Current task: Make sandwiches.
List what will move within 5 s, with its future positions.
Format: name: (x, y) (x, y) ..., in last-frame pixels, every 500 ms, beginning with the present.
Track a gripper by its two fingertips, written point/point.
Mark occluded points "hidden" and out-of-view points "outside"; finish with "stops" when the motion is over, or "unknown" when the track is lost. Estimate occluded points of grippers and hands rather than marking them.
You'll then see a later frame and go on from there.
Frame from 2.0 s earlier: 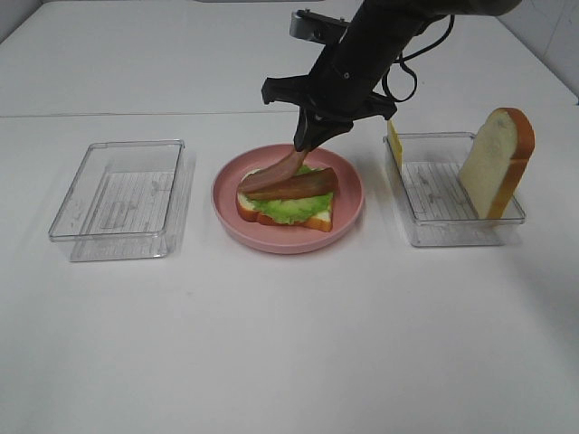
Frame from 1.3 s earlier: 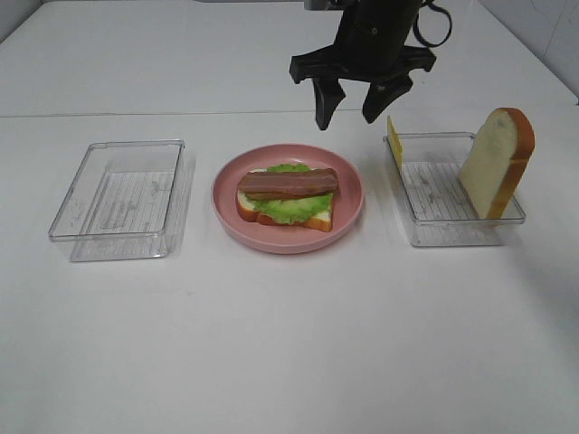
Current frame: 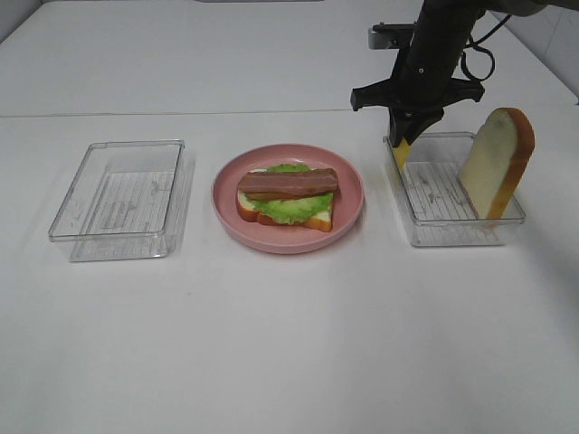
yellow cheese slice: (399, 147) (401, 140) (359, 86) (268, 127) (257, 170) (284, 179) (290, 187) stops
black robot gripper: (395, 146)/(408, 145) (399, 128)/(404, 127) (357, 75)/(363, 74) (265, 114)/(271, 113) (261, 157)/(267, 154) (295, 167)/(305, 163) (292, 150)/(345, 147) (361, 75)/(424, 68) (462, 53)/(530, 51) (475, 99)/(540, 98) (487, 137)/(538, 132)

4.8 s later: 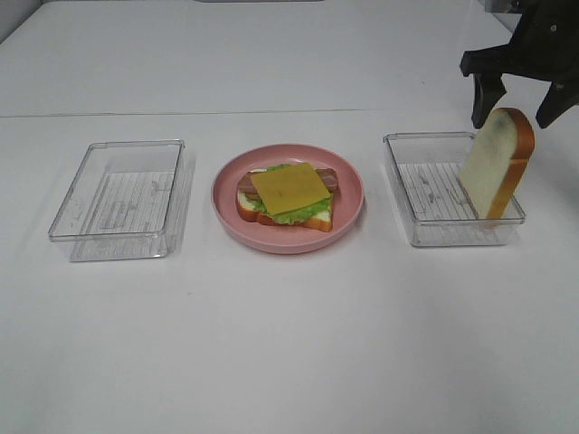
white bread slice: (497, 163) (500, 164) (498, 140) (414, 116) (354, 127) (301, 146) (278, 158) (276, 163) (278, 170) (284, 177) (287, 182)
black robot gripper: (478, 128)/(542, 128) (499, 147)/(533, 136) (499, 122)/(526, 109) (423, 95)/(449, 96) (367, 107)/(393, 114) (317, 128)/(341, 140) (295, 141)/(318, 154) (291, 146)/(315, 158) (288, 150)/(319, 169) (285, 154)/(329, 185) (309, 161)/(358, 185)

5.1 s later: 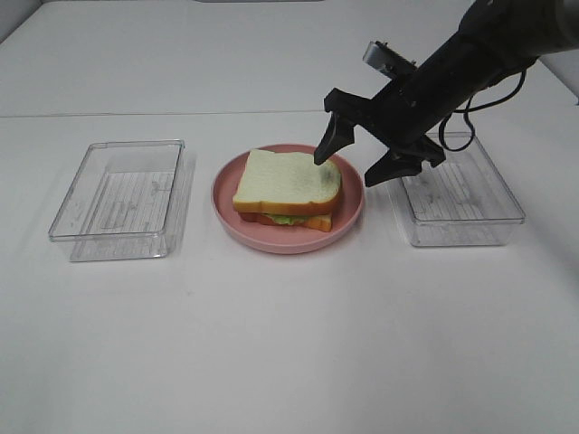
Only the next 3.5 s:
black robot gripper: (317, 164)/(366, 184) (404, 121)/(469, 126) (500, 121)/(577, 118) outside outside outside outside outside

